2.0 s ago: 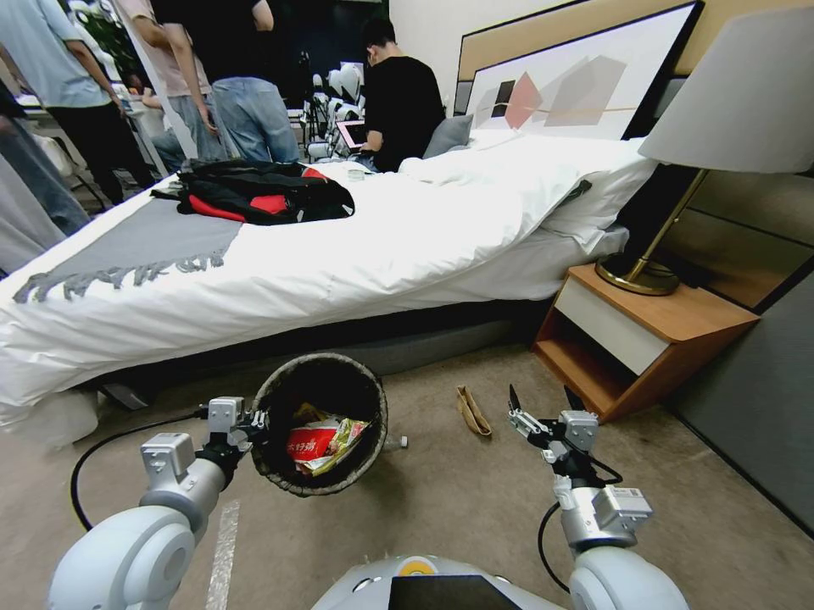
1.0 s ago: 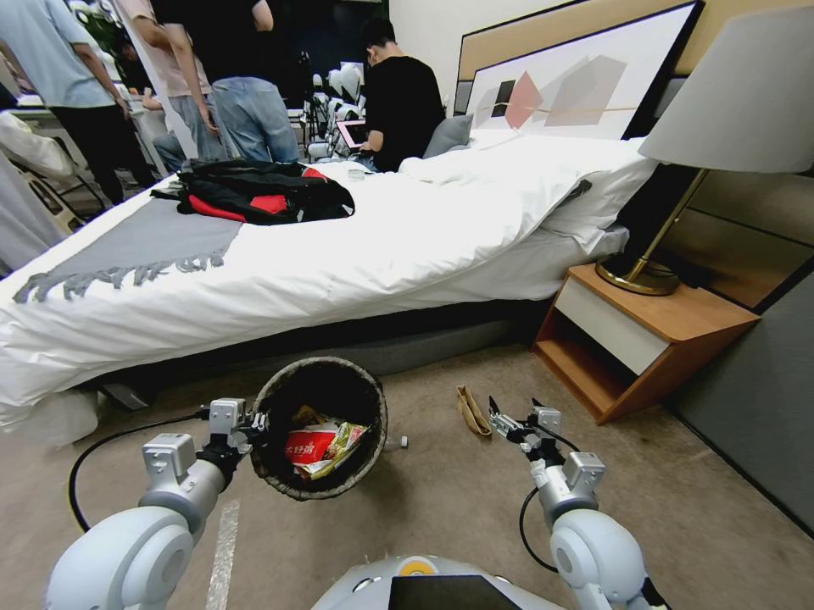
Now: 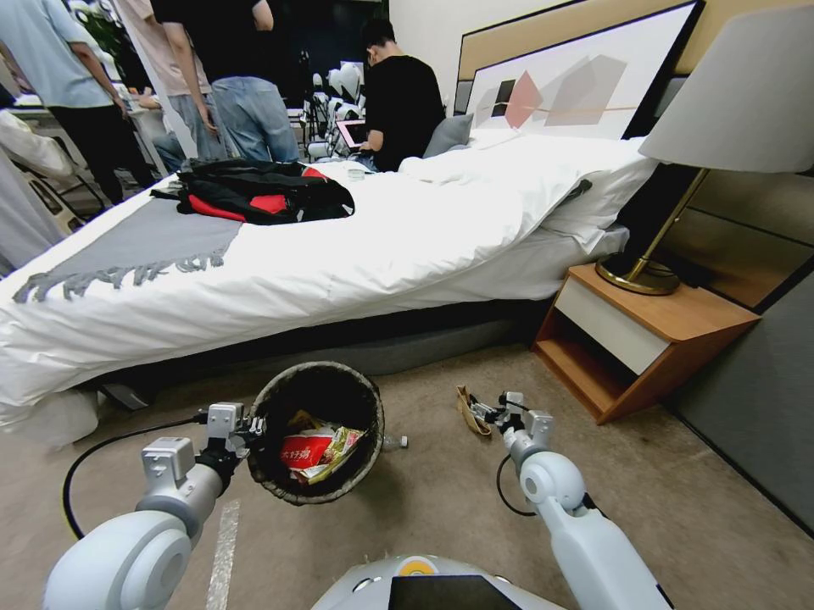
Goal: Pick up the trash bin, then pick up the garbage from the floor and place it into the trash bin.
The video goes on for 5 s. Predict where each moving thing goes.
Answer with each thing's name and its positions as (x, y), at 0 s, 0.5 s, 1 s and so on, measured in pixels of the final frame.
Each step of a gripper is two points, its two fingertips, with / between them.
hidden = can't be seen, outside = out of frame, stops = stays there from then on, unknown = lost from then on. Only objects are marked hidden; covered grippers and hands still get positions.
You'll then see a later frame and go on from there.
brown paper bag: (473, 412) (473, 412) (473, 412) (473, 412) (474, 411) (476, 409) (483, 402) (498, 386) (535, 328) (488, 299) (408, 325)
right gripper: (468, 393)/(502, 395) (464, 404)/(496, 405) (460, 395)/(487, 394) (458, 395)/(482, 394) (461, 402)/(481, 400) (469, 412)/(481, 410) (478, 413)/(486, 411) (490, 401)/(497, 399) (524, 357)/(533, 353) (473, 337)/(485, 332) (399, 364)/(411, 358)

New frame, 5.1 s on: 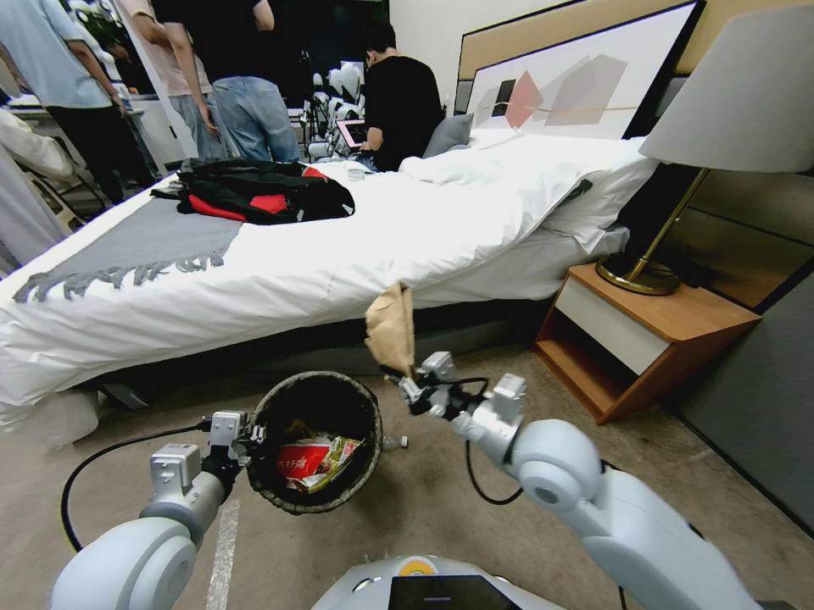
dark round trash bin: (315, 442) (316, 440) (317, 439) (318, 437) (320, 434) (322, 432) (320, 430) stops
brown paper bag: (392, 330) (370, 357) (347, 384) (330, 408) (331, 418) stops
clear plastic bottle with green label: (380, 442) hidden hidden hidden hidden (380, 442) (380, 442) (380, 442) (382, 442) (390, 441) (404, 439)
right gripper: (384, 370)/(397, 363) (361, 392)/(380, 377) (338, 414)/(362, 390) (322, 429)/(352, 397) (335, 415)/(369, 381) (348, 400)/(386, 365) (439, 352)/(483, 336) (496, 350)/(548, 343) (505, 353)/(558, 348) (509, 355)/(561, 354) (505, 360)/(558, 360)

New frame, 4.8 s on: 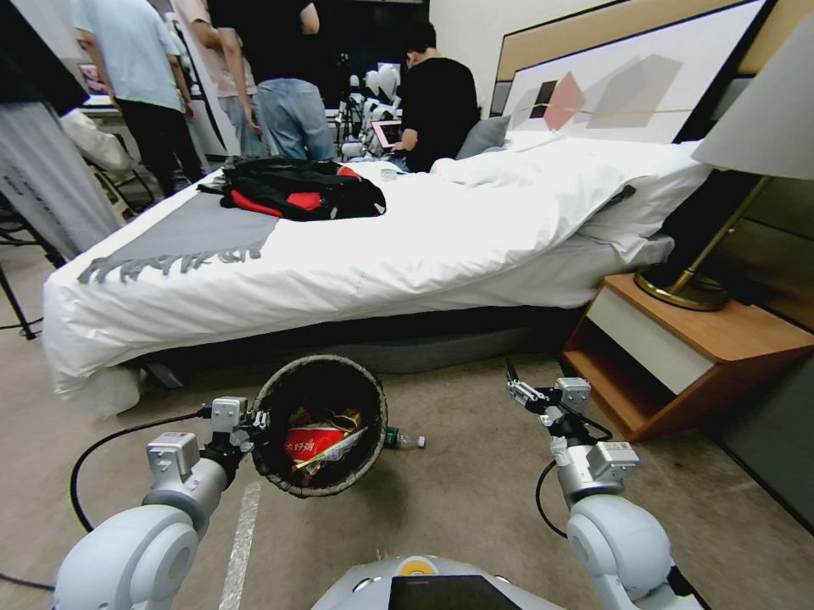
dark round trash bin: (319, 426) (319, 427) (317, 429) (311, 435) (304, 441) (302, 440) (299, 440) (298, 439) (300, 437) (303, 434) (306, 428)
brown paper bag: (331, 423) (331, 424) (329, 426) (323, 432) (317, 437) (315, 437) (313, 436) (313, 435) (315, 434) (318, 430) (320, 424)
clear plastic bottle with green label: (398, 440) (413, 439) (424, 438) (426, 438) (426, 438) (427, 438) (427, 437) (430, 442) (437, 453) stops
left gripper: (276, 426)/(258, 428) (276, 427)/(258, 429) (274, 429)/(256, 431) (267, 435)/(249, 437) (260, 441)/(242, 444) (257, 441)/(239, 444) (255, 441)/(237, 444) (254, 440)/(236, 443) (255, 439)/(238, 441) (259, 435)/(241, 437) (262, 430)/(244, 432)
right gripper: (506, 358)/(560, 358) (504, 362)/(556, 362) (495, 366)/(544, 364) (469, 372)/(509, 366) (442, 383)/(473, 371) (428, 399)/(455, 383) (414, 415)/(437, 395) (407, 426)/(426, 405) (409, 430)/(426, 410) (416, 424)/(434, 406) (425, 423)/(446, 408)

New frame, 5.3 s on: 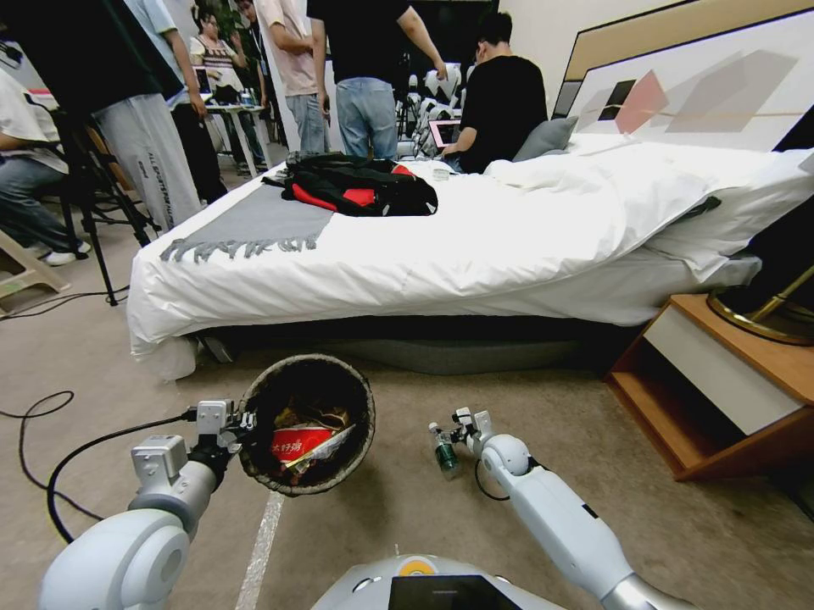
clear plastic bottle with green label: (444, 452) (444, 452) (444, 452) (444, 450) (447, 435) (450, 376) (422, 348) (369, 370) (335, 393) (319, 402) (303, 438)
right gripper: (431, 430)/(455, 416) (430, 438)/(454, 428) (432, 445)/(454, 438) (435, 450)/(454, 444) (441, 436)/(454, 431) (445, 383)/(459, 377) (417, 364)/(436, 354) (371, 391)/(387, 377) (341, 415)/(357, 400) (324, 420)/(341, 401) (301, 428)/(331, 391)

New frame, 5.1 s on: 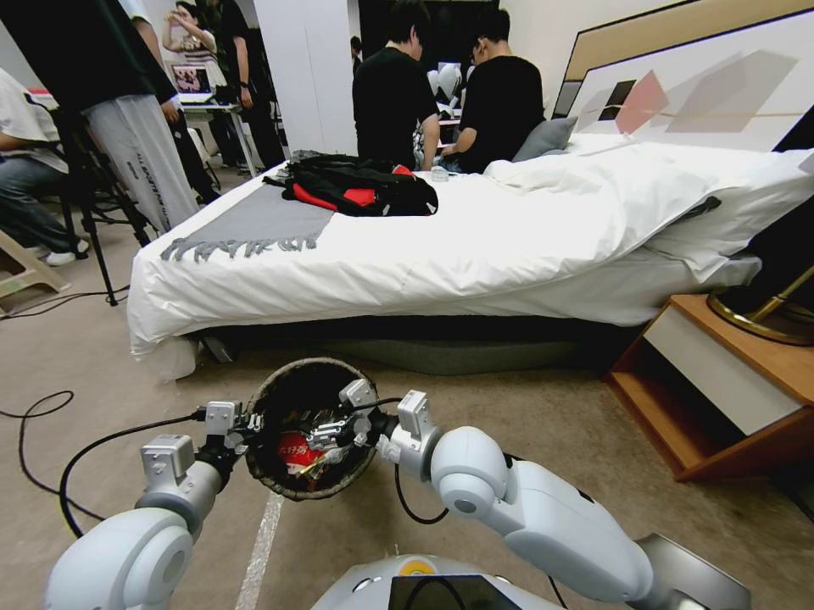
brown paper bag: (327, 426) (327, 426) (327, 425) (329, 426) (330, 428) (327, 427) (327, 423) (326, 419) (326, 414) (327, 407) (326, 405)
right gripper: (296, 430)/(329, 389) (327, 416)/(361, 375) (401, 384)/(443, 358) (488, 370)/(542, 363) (520, 392)/(577, 392) (518, 388)/(575, 388) (515, 390)/(572, 390) (512, 392)/(568, 394) stops

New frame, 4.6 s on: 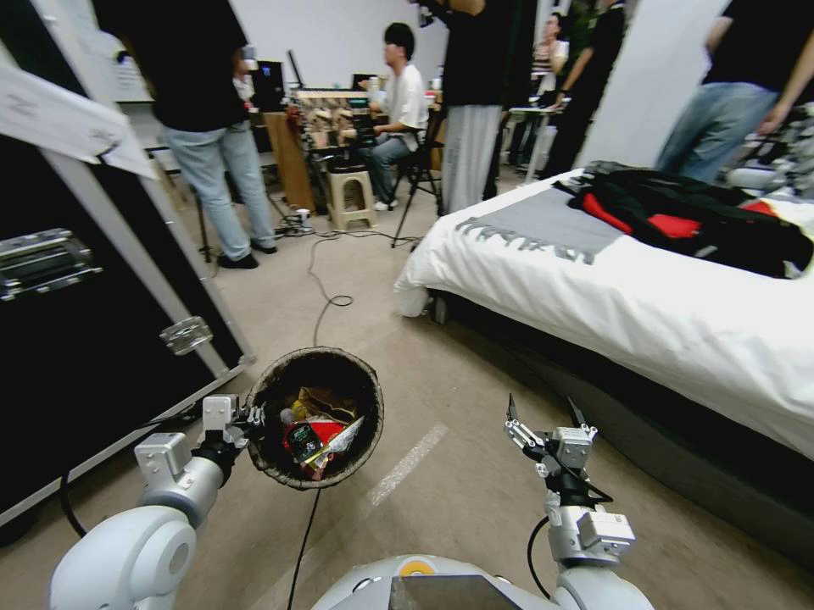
dark round trash bin: (315, 418) (313, 419) (313, 418) (313, 417) (305, 420) (291, 434) (291, 461) (300, 485) (308, 495) (306, 497) (298, 498)
brown paper bag: (327, 405) (326, 405) (326, 404) (327, 403) (317, 410) (300, 429) (301, 459) (311, 482) (318, 492) stops
clear plastic bottle with green label: (301, 438) (300, 440) (300, 437) (300, 436) (293, 443) (280, 463) (279, 491) (288, 514) (294, 523) (294, 526) (289, 528)
left gripper: (272, 419)/(254, 422) (270, 421)/(252, 423) (270, 419)/(252, 422) (270, 418)/(252, 421) (262, 425)/(244, 428) (250, 444)/(232, 449) (253, 470)/(237, 475) (263, 490)/(246, 495) (270, 498)/(254, 503) (277, 491)/(252, 498) (284, 476)/(245, 488)
right gripper: (510, 393)/(567, 395) (510, 394)/(566, 396) (508, 396)/(564, 400) (508, 396)/(563, 402) (508, 398)/(562, 402) (505, 401)/(559, 404) (500, 405)/(553, 408) (493, 409)/(545, 412) (489, 411)/(541, 413) stops

